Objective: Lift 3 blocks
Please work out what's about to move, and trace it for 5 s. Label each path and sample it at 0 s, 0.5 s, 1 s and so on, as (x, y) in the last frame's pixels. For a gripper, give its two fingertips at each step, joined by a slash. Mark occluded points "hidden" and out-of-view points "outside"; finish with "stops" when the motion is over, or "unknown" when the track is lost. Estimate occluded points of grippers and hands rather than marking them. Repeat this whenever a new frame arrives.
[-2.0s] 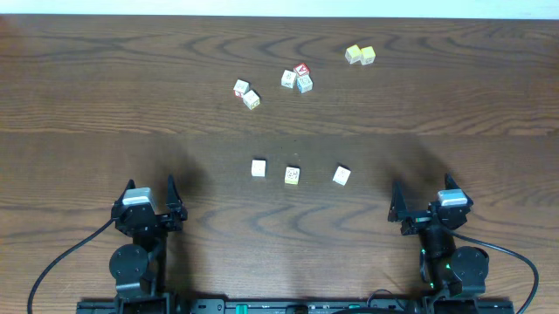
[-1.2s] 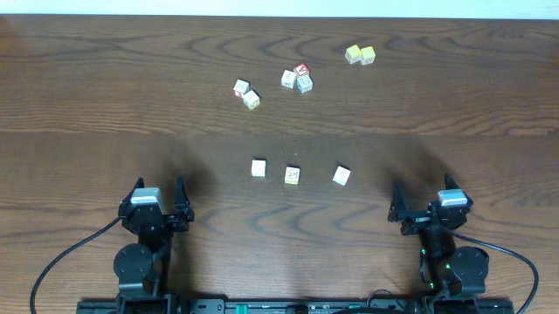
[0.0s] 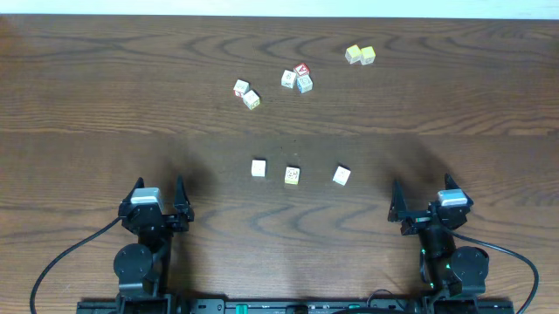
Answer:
robot's left gripper: (144, 180)/(179, 178) (144, 180)/(179, 178) (144, 180)/(179, 178) (156, 177)/(183, 173) (159, 168)/(189, 169) (175, 164)/(206, 155) (175, 173)/(205, 162) stops
robot's right gripper: (396, 180)/(443, 175) (396, 180)/(443, 175) (396, 180)/(443, 175) (396, 180)/(443, 175) (396, 180)/(443, 175) (396, 180)/(443, 175) (395, 180)/(442, 175) (379, 196)/(411, 170) (385, 176)/(426, 178) (340, 160)/(369, 174) (337, 176)/(370, 190)

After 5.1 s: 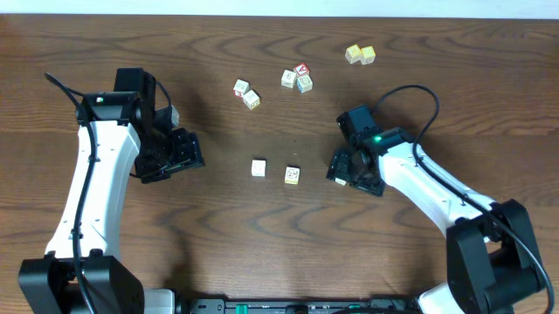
white block with green side: (341, 175) (342, 175) hidden hidden hidden (361, 167) hidden hidden hidden hidden hidden
robot's right gripper: (335, 174)/(364, 185) (335, 177)/(357, 185) (346, 178)/(357, 180) (353, 169)/(363, 170) (352, 172)/(370, 172) (327, 141)/(356, 140) (281, 164)/(313, 166) (278, 177)/(309, 168) (287, 186)/(304, 161) (286, 189)/(293, 166) (292, 186)/(299, 166)

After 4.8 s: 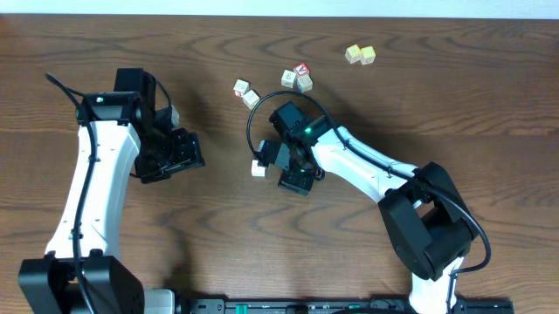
robot's right gripper: (289, 189)/(296, 167) (292, 186)/(298, 167) (292, 182)/(296, 169) (295, 170)/(301, 162) (322, 165)/(332, 164) (325, 166)/(335, 166) (322, 163)/(342, 164) (352, 142)/(387, 143) (351, 170)/(375, 166) (351, 171)/(366, 169) (351, 166)/(364, 167)

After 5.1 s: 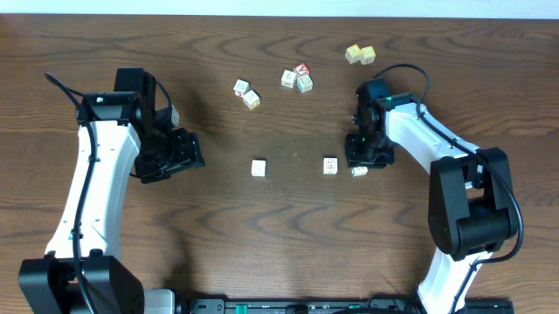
white block with green side: (359, 168) (357, 168) (357, 169) (354, 169) (355, 167) (354, 166) (350, 167) stops
robot's right gripper: (350, 165)/(363, 166) (345, 160)/(364, 163) (350, 169)/(365, 166) (348, 170)/(360, 166) (349, 165)/(360, 164) (347, 164)/(359, 166) (345, 164)/(358, 165) (339, 167)/(351, 167) (340, 166)/(352, 166) (341, 165)/(355, 165) (341, 162)/(360, 163)

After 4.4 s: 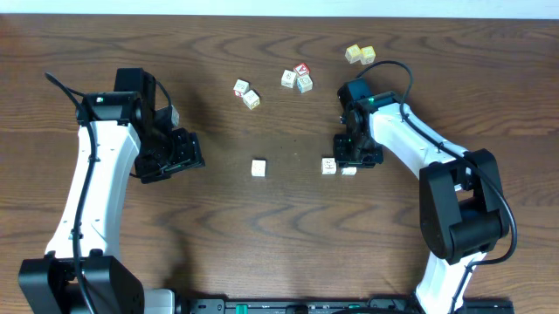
robot's left gripper: (171, 174)/(203, 164) (171, 174)/(203, 164) (171, 174)/(203, 164) (171, 174)/(203, 164) (171, 174)/(203, 164) (172, 175)/(202, 160) (197, 173)/(226, 157) (204, 166)/(235, 156) (216, 153)/(248, 152) (237, 162)/(266, 166) (245, 169)/(270, 173)
robot's right gripper: (342, 165)/(354, 165) (339, 166)/(358, 166) (323, 134)/(346, 136) (308, 138)/(349, 141) (407, 126)/(446, 145) (419, 126)/(458, 147) stops

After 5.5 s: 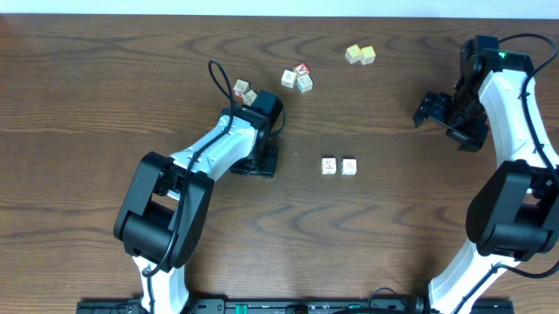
robot's left gripper: (248, 170)/(266, 172) (249, 175)/(267, 177) (267, 179)/(284, 179) (242, 155)/(269, 163) (254, 158)/(279, 172) (259, 164)/(275, 173) (260, 166)/(273, 172) (260, 167)/(274, 170) (270, 169)/(283, 168) (279, 171)/(292, 170) (291, 169)/(304, 168)

